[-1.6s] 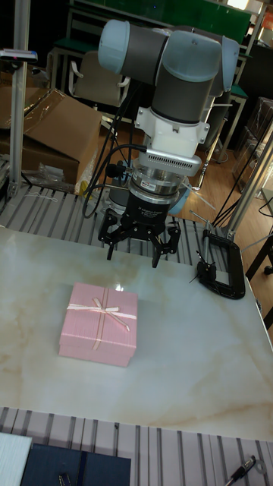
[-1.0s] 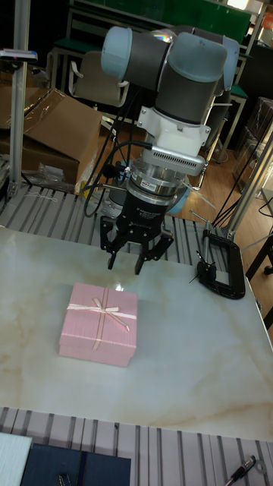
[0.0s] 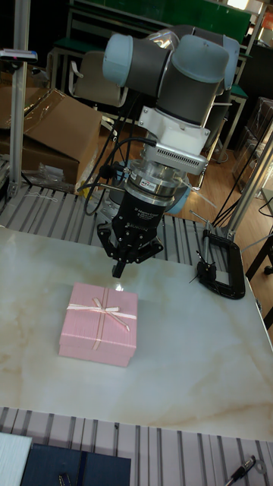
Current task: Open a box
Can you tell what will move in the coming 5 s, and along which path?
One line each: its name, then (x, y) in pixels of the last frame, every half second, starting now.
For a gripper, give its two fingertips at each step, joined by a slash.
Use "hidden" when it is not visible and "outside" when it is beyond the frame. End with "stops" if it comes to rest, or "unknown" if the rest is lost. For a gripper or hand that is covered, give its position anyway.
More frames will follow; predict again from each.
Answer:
black two-finger gripper: (115, 276)/(118, 277) (115, 276)/(119, 277) (116, 276)/(119, 277) (117, 276)/(120, 277) (118, 275)/(122, 276) (120, 275)/(123, 276) (125, 280)/(134, 281) (128, 286)/(145, 286) (120, 288)/(143, 289) (112, 290)/(134, 290) (103, 291)/(124, 289)

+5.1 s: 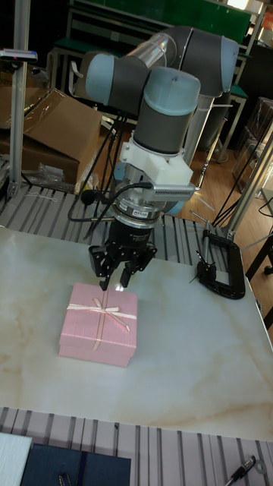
black two-finger gripper: (104, 290)/(125, 287) (100, 294)/(120, 290) (97, 298)/(116, 294) (93, 302)/(111, 297) (91, 306)/(108, 299) (95, 311)/(111, 304) (98, 316)/(114, 307) (101, 316)/(115, 307) (99, 315)/(113, 307) (97, 315)/(110, 306) (103, 312)/(111, 307)

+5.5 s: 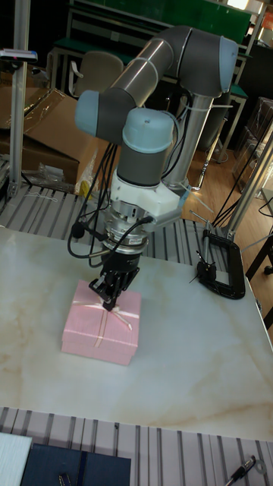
pink box lid with ribbon bow: (104, 317) (111, 309) (117, 301) (127, 300) (140, 303) (152, 306) (177, 315) (191, 320) (194, 324) (191, 329) (188, 334)
pink box base: (103, 323) (104, 322) (106, 320) stops
black two-finger gripper: (108, 310)/(111, 308) (116, 301)/(119, 300) (123, 293)/(126, 291) (134, 291)/(137, 290) (147, 295)/(150, 293) (160, 298)/(163, 296) (183, 306)/(186, 305) (198, 312)/(201, 310) (200, 317)/(203, 315) (197, 322)/(200, 320) (194, 326)/(197, 324)

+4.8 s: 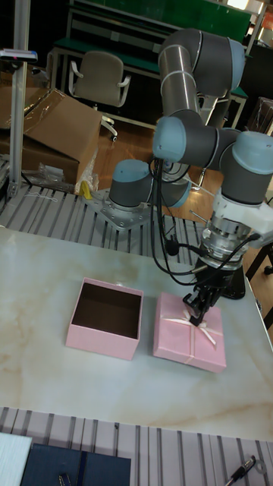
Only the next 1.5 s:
pink box lid with ribbon bow: (189, 332) (187, 336) (184, 339) (183, 340)
black two-finger gripper: (195, 325)/(198, 323) (192, 328)/(195, 326) (191, 329)/(194, 327) (195, 323)/(198, 322)

